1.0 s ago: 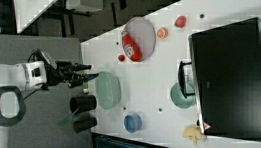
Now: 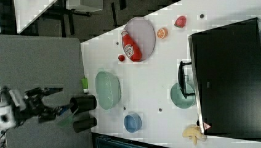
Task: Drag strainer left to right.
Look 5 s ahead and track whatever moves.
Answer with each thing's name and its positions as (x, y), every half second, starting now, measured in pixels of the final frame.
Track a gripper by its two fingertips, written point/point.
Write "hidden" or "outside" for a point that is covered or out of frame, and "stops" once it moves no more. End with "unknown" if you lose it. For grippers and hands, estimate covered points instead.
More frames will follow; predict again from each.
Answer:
green oval strainer: (108, 90) (108, 90) (108, 90) (109, 90) (112, 89) (119, 88) (127, 86) (141, 83) (150, 82) (153, 83) (156, 84)
black two-finger gripper: (63, 89)/(72, 105) (82, 90)/(87, 105) (100, 90)/(102, 104) (107, 87)/(110, 101) (114, 83)/(118, 99) (123, 81)/(126, 98) (132, 78)/(134, 97) (149, 75)/(152, 96) (159, 75)/(162, 96) (161, 78)/(163, 97) (148, 78)/(152, 96)

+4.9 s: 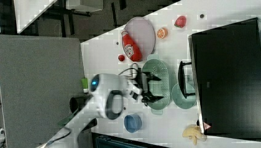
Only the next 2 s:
black two-finger gripper: (162, 80)/(164, 97) (108, 73)/(117, 91) (101, 78)/(107, 97) (94, 84)/(97, 104) (88, 88)/(89, 109)

